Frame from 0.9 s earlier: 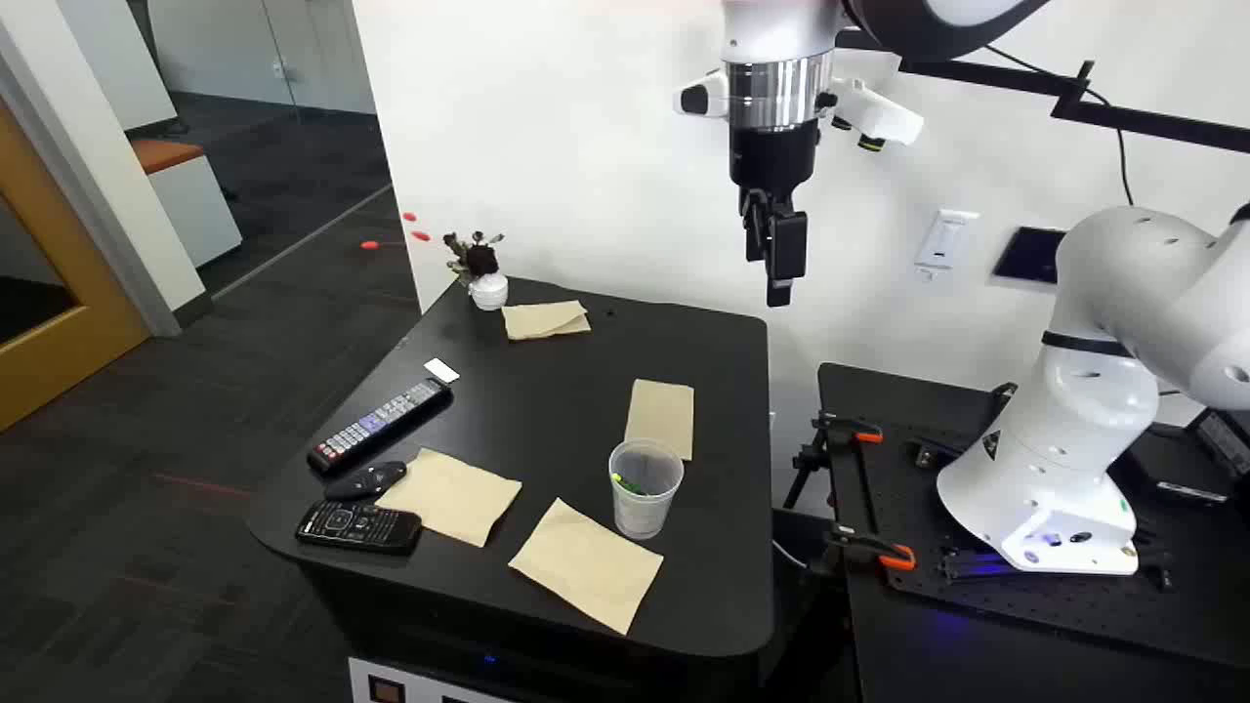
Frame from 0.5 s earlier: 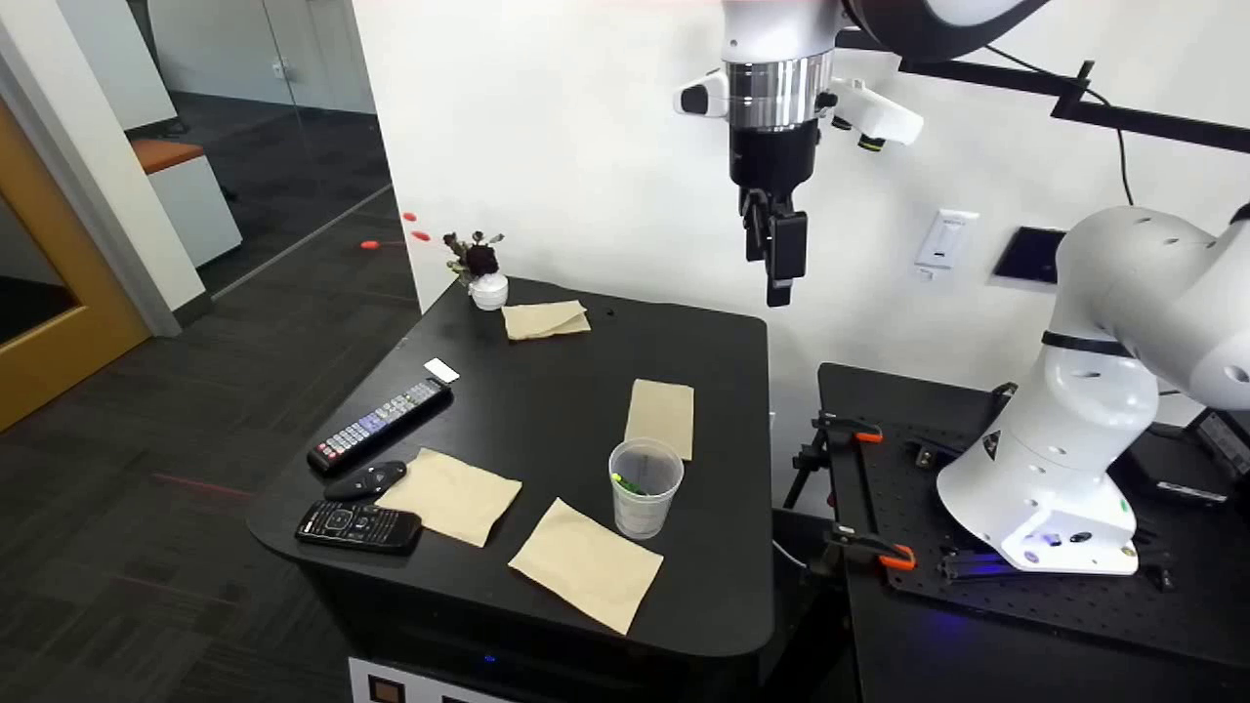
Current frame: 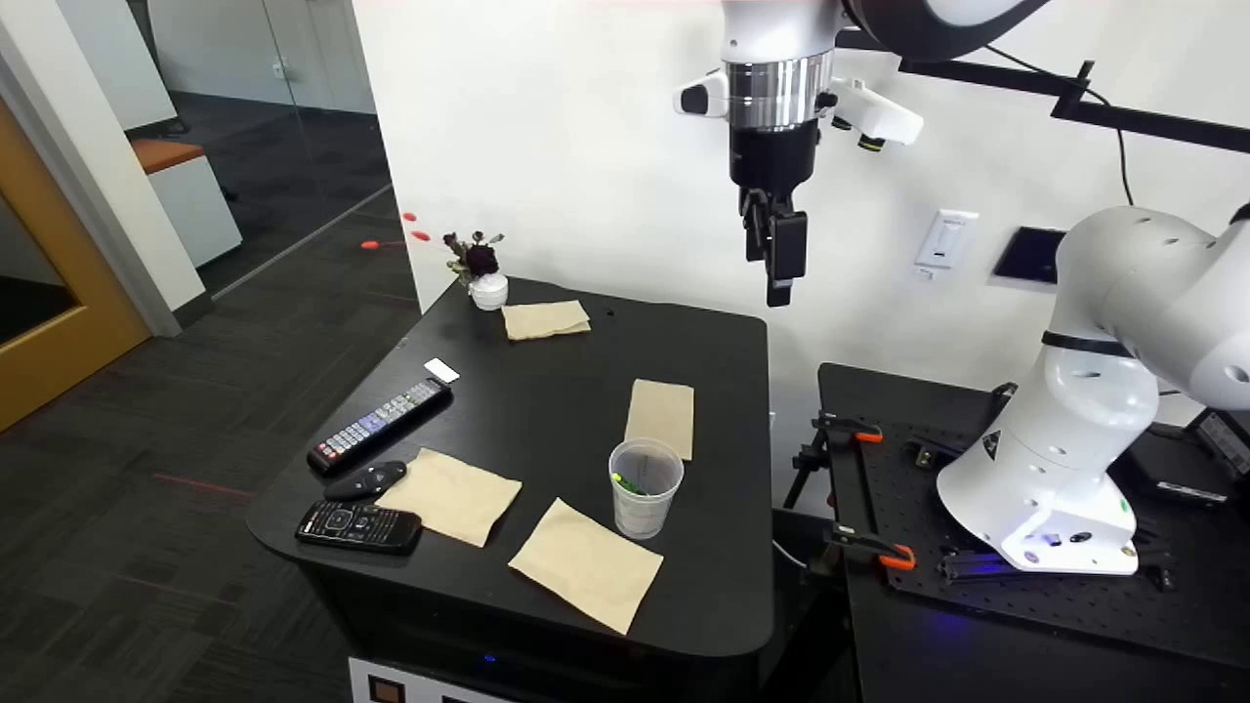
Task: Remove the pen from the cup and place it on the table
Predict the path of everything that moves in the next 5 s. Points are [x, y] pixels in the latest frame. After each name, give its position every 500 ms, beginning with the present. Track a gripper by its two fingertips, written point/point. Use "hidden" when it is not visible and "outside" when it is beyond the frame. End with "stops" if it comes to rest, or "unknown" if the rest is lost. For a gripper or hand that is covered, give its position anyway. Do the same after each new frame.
gripper: [753, 261]/[775, 302] [753, 261]/[775, 303] [730, 276]/[752, 321] [702, 316]/[729, 367] [707, 350]/[742, 403] [703, 354]/[736, 407] [693, 379]/[723, 434] [679, 400]/[704, 456] [680, 422]/[701, 474] [672, 433]/[687, 478] [658, 439]/[668, 476]

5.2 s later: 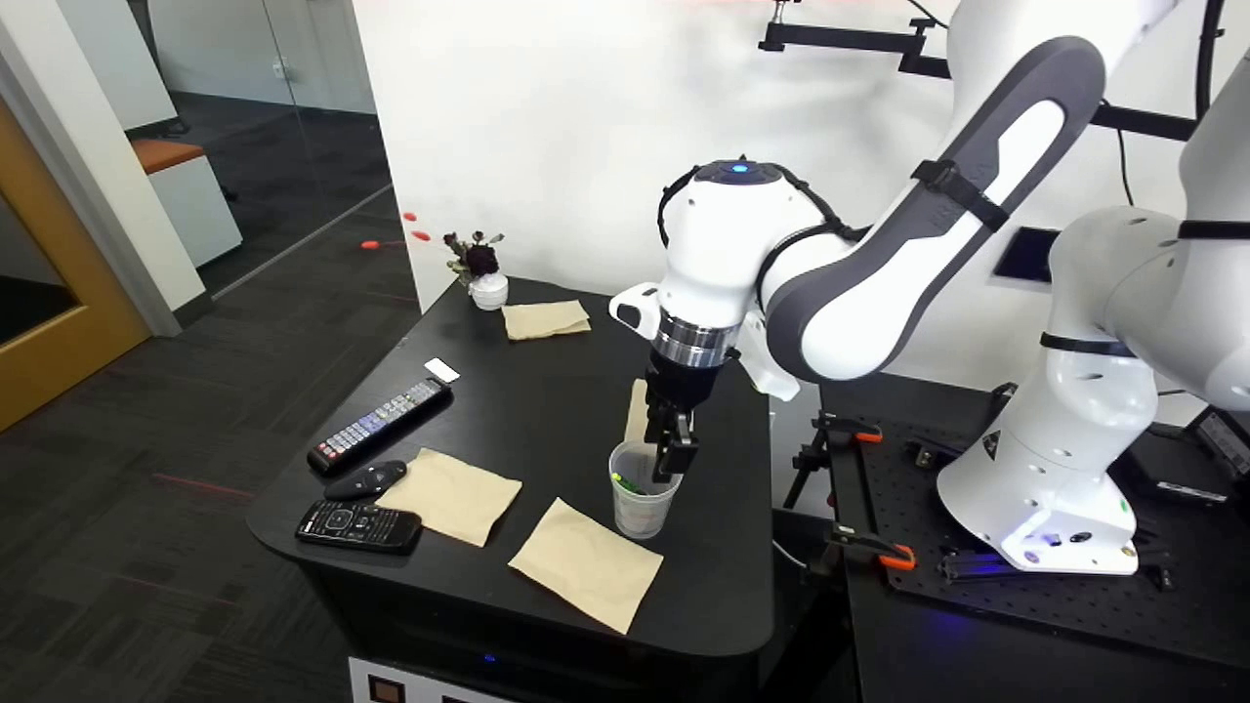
green and black pen: [635, 492] [635, 492] [635, 492] [631, 489] [627, 486] [610, 456] [597, 395] [617, 341] [629, 311] [637, 315] [658, 322]
gripper: [651, 441]/[660, 476] [637, 450]/[644, 481] [627, 459]/[636, 487] [627, 478]/[634, 497] [626, 488]/[629, 496] [605, 453]/[607, 461] [588, 392]/[590, 400] [612, 337]/[613, 344] [623, 303]/[623, 309] [627, 308]/[627, 313] [656, 315]/[655, 319]

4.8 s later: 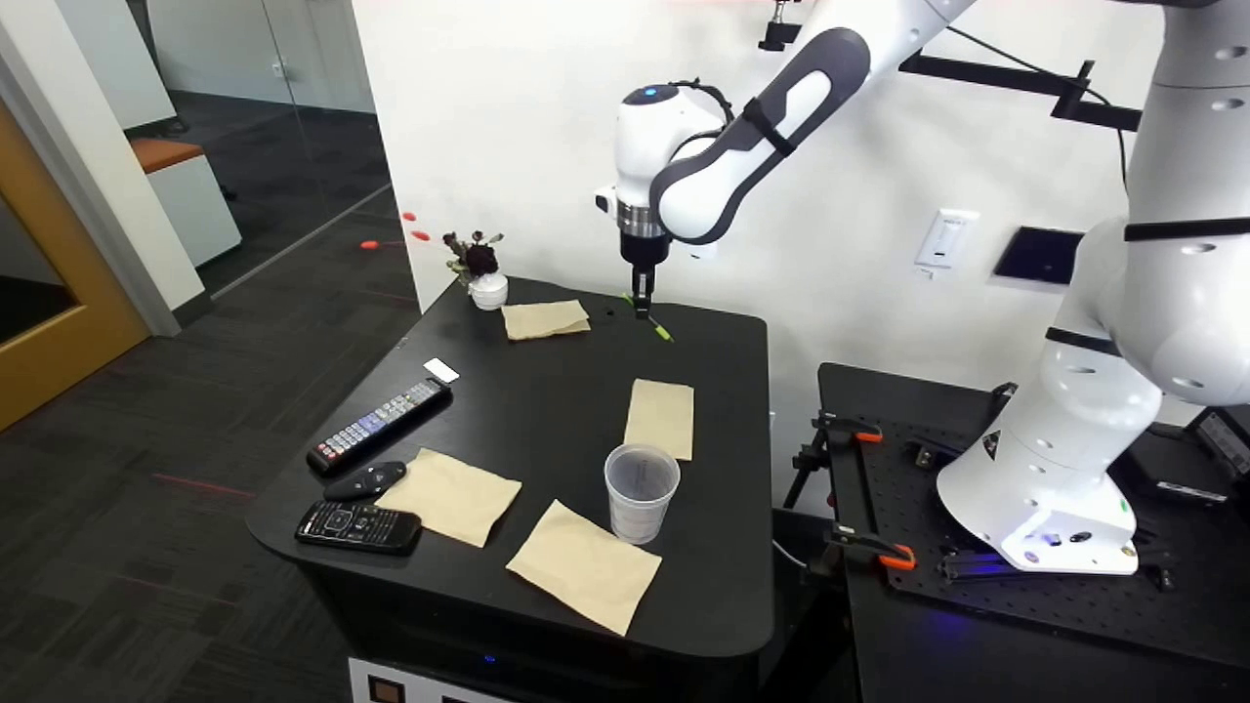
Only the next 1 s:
green and black pen: [649, 318] [672, 327] [678, 342]
gripper: [642, 312]/[642, 316] [666, 322]/[666, 327] [673, 339]/[673, 344]

